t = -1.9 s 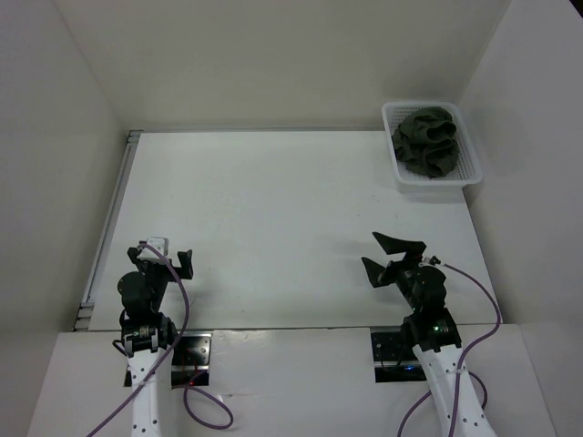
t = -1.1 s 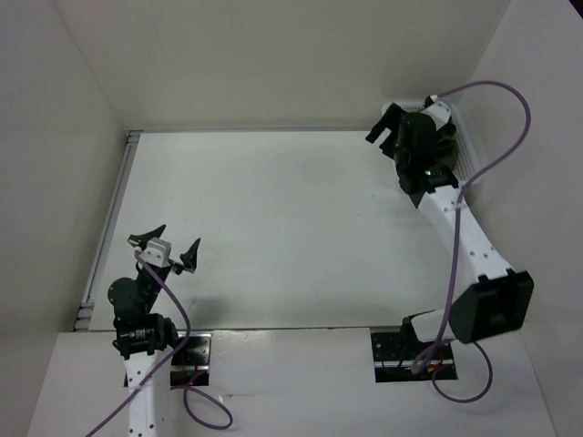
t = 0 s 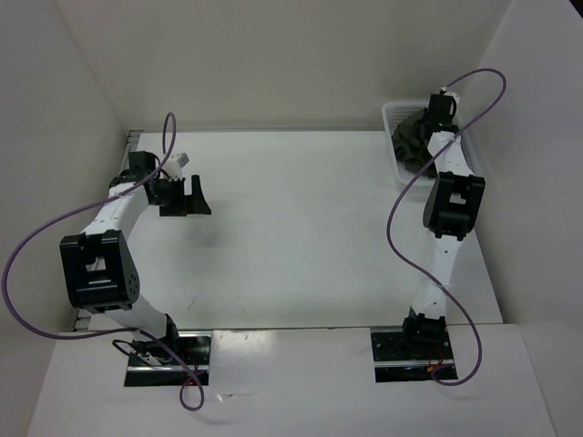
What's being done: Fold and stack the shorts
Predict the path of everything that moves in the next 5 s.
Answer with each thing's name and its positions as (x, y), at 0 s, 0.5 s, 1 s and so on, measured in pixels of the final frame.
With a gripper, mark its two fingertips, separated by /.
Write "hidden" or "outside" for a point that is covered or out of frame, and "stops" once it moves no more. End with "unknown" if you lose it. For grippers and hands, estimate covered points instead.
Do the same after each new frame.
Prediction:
dark green shorts: (424, 142) (430, 121) (360, 73) (281, 167) (274, 194) (274, 194) (274, 195) (274, 205) (293, 212) (303, 206) (307, 196)
robot's left gripper: (188, 214)/(210, 212) (180, 200)/(205, 201) (173, 189)/(199, 193) (164, 189)/(193, 193) (186, 222)/(212, 226) (195, 242)/(218, 246) (199, 256)/(222, 259) (218, 254)/(240, 262) (239, 241)/(260, 254) (258, 248)/(262, 252) (241, 191)/(241, 191)
robot's right gripper: (423, 136)/(423, 136) (439, 84)/(439, 84) outside (341, 92)/(361, 99) (283, 157)/(305, 160) (258, 151)/(283, 146) (273, 169)/(274, 168) (306, 155)/(306, 155) (335, 179)/(335, 179) (350, 173)/(350, 173) (356, 150)/(356, 150)

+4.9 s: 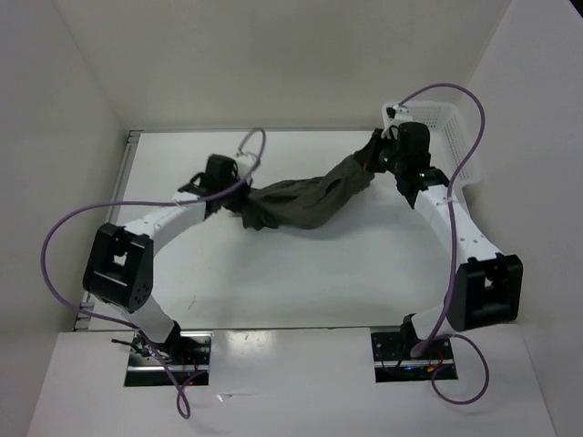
dark green shorts: (310, 197) (290, 192) (289, 208) (290, 211) (290, 211) (289, 211) (286, 200) (286, 124) (276, 204) (270, 226) (267, 231)
robot's left gripper: (246, 202)/(246, 202) (222, 216)/(223, 216) (205, 245)/(219, 249) (202, 248)/(219, 252) (220, 248)/(220, 248) (220, 252)/(220, 252) (217, 240)/(217, 240) (180, 112)/(180, 112) (197, 255)/(197, 255) (181, 271)/(189, 273) (180, 228)/(198, 232)
robot's right gripper: (357, 155)/(357, 155) (350, 152)/(354, 153) (361, 198)/(376, 207) (345, 243)/(363, 254) (342, 244)/(358, 254) (346, 252)/(365, 265) (342, 228)/(342, 228) (347, 100)/(347, 100) (339, 253)/(339, 253) (343, 260)/(349, 262) (340, 247)/(342, 248)

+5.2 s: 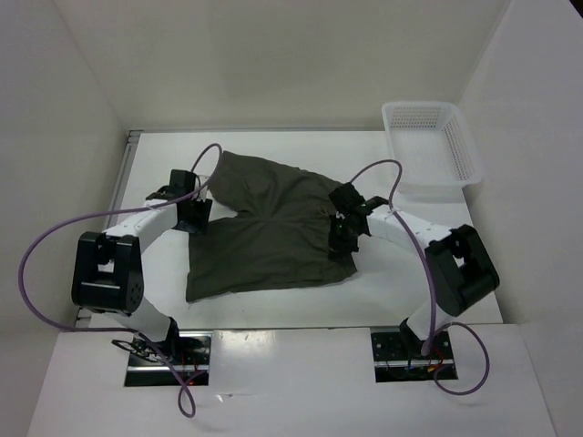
dark green shorts: (266, 231) (267, 231) (267, 231) (267, 233) (267, 235) (267, 235) (267, 235) (267, 235) (267, 232) (265, 210) (267, 232)
robot's left gripper: (187, 229)/(203, 232) (185, 220)/(201, 222) (202, 187)/(219, 189) (216, 191)/(219, 191) (192, 207)/(200, 207) (186, 147)/(208, 148) (205, 166)/(224, 168) (219, 174)/(219, 174) (215, 168)/(215, 168) (193, 135)/(193, 135) (191, 238)/(191, 238)
robot's right gripper: (330, 256)/(330, 256) (337, 256)/(338, 257) (341, 170)/(352, 175) (338, 185)/(348, 188) (342, 188)/(343, 189) (338, 180)/(350, 183) (341, 177)/(357, 181) (342, 183)/(354, 186) (344, 187)/(344, 187) (348, 172)/(348, 172) (334, 241)/(334, 241)

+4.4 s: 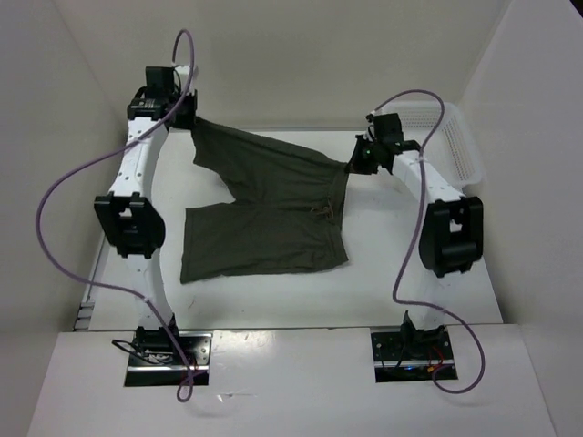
dark green shorts: (265, 208) (266, 230) (268, 253) (268, 254) (267, 250) (267, 246) (270, 221) (271, 204) (271, 204) (272, 204) (276, 206)
robot's left gripper: (197, 124)/(197, 124) (191, 232)/(191, 232) (187, 245)/(187, 245) (182, 272)/(191, 274) (187, 226)/(203, 229) (204, 224)/(217, 227) (200, 175)/(216, 177) (191, 208)/(208, 209) (197, 230)/(212, 229) (205, 231)/(205, 231) (204, 227)/(204, 227)
robot's right gripper: (347, 170)/(347, 170) (332, 237)/(332, 237) (342, 247)/(342, 247) (350, 268)/(357, 270) (327, 268)/(328, 269) (331, 262)/(332, 262) (325, 188)/(330, 189) (337, 198)/(350, 203) (338, 202)/(353, 208) (337, 208)/(348, 213) (349, 211)/(349, 211)

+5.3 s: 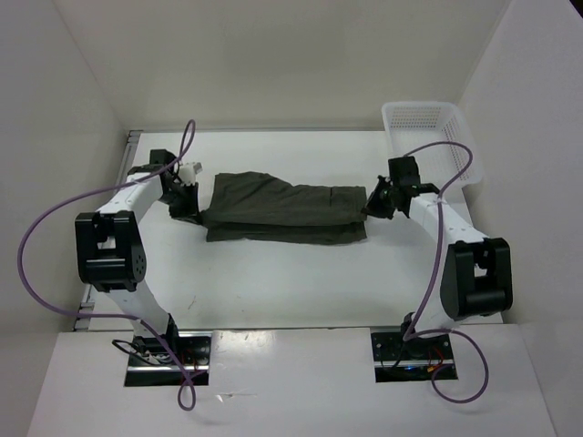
dark green shorts: (281, 208) (282, 216) (282, 217) (282, 218) (282, 218) (281, 218) (281, 218) (282, 218) (292, 213) (276, 211) (260, 214)
robot's left gripper: (201, 223)/(201, 223) (198, 253)/(206, 253) (204, 215)/(214, 216) (211, 247)/(221, 248) (210, 195)/(224, 198) (213, 183)/(227, 186) (216, 186)/(216, 186) (207, 184)/(220, 186) (205, 205)/(221, 208) (224, 202)/(235, 204) (231, 201)/(235, 202)
robot's right gripper: (364, 211)/(364, 211) (366, 226)/(377, 232) (340, 215)/(340, 215) (344, 237)/(344, 237) (359, 219)/(373, 232) (354, 227)/(370, 245) (360, 234)/(363, 238) (361, 233)/(362, 233) (369, 213)/(370, 214) (301, 172)/(302, 172) (240, 217)/(241, 216)

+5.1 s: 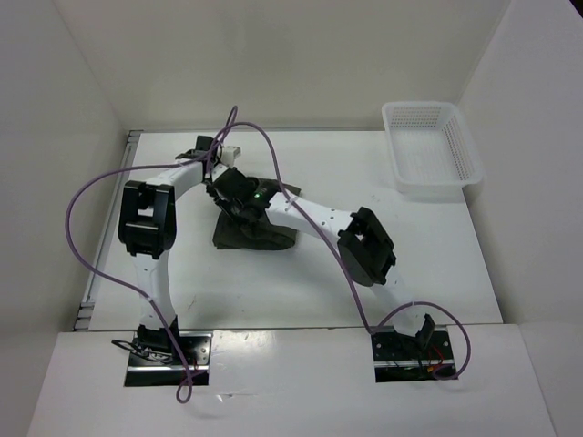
dark green shorts: (258, 215) (259, 215) (259, 215) (260, 215) (262, 215) (262, 219) (262, 219) (260, 220) (277, 229) (289, 238) (290, 235)
robot's left gripper: (231, 200)/(235, 201) (191, 187)/(205, 188) (219, 209)/(234, 210) (236, 215)/(237, 215) (233, 222)/(233, 222) (224, 225)/(234, 225) (224, 202)/(238, 202) (226, 210)/(234, 210) (254, 217)/(255, 217) (263, 223)/(263, 223) (262, 222)/(263, 222)
robot's right gripper: (236, 220)/(242, 214) (219, 218)/(235, 204) (273, 249)/(296, 238) (284, 242)/(302, 239) (297, 242)/(297, 242) (289, 238)/(310, 231) (301, 234)/(314, 236) (293, 239)/(305, 240) (335, 212)/(348, 215) (332, 213)/(347, 219) (325, 221)/(328, 222)

